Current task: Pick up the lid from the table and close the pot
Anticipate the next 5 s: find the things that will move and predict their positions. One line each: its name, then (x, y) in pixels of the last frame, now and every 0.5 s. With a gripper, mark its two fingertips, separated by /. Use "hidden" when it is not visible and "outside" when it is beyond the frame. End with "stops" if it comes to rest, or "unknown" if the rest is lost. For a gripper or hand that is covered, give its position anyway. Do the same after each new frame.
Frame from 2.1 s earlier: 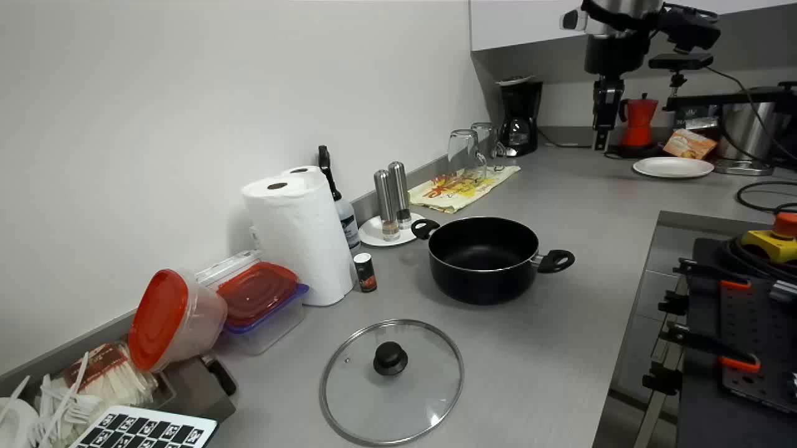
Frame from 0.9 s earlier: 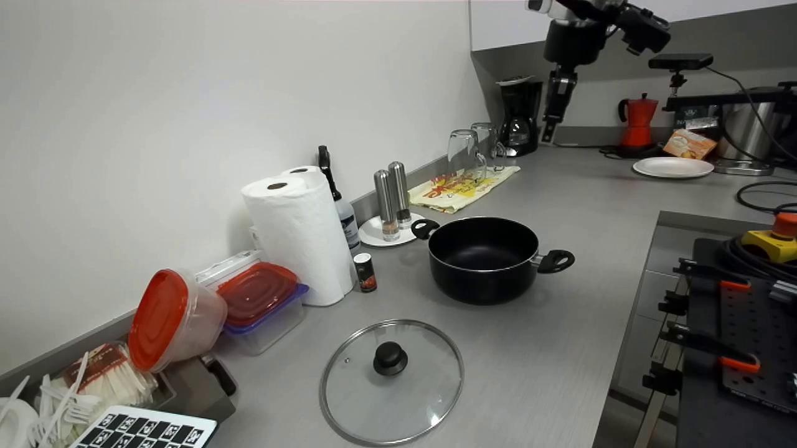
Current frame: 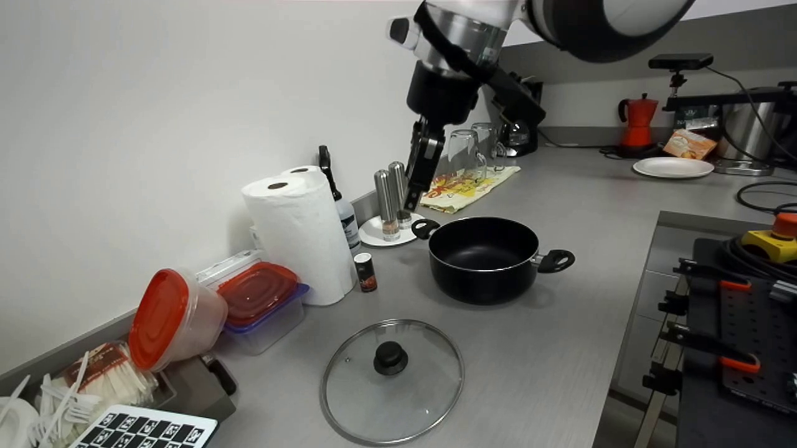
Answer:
glass lid with black knob: (391, 380) (391, 380) (391, 380) (391, 380) (391, 380) (391, 380) (391, 380) (391, 379) (391, 377) (389, 375) (374, 341)
gripper: (408, 178)/(405, 209) (381, 248)/(383, 294) (350, 272)/(349, 321) (353, 273)/(350, 315) (381, 296)/(383, 335) (384, 319)/(387, 362) (391, 329)/(394, 372) (386, 333)/(387, 375) (380, 346)/(380, 369) (379, 346)/(379, 368) (365, 320)/(365, 340)

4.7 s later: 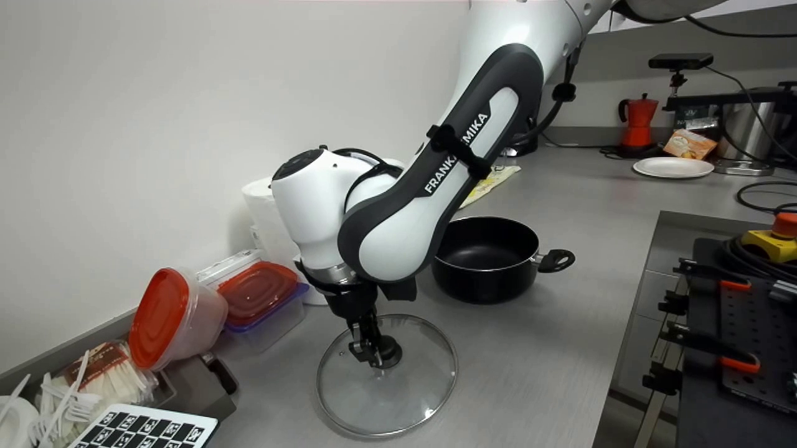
glass lid with black knob: (386, 373) (363, 313) (367, 244) (407, 210) (450, 208) (475, 219) (482, 227) (487, 232) (487, 234) stops
gripper: (376, 342)/(376, 364) (355, 287)/(354, 305) (356, 216)/(353, 231) (401, 183)/(398, 195) (446, 184)/(443, 195) (470, 201)/(467, 211) (474, 207)/(470, 218) (480, 212)/(476, 222) (484, 216)/(480, 226) (478, 215)/(473, 225) (478, 217)/(473, 227)

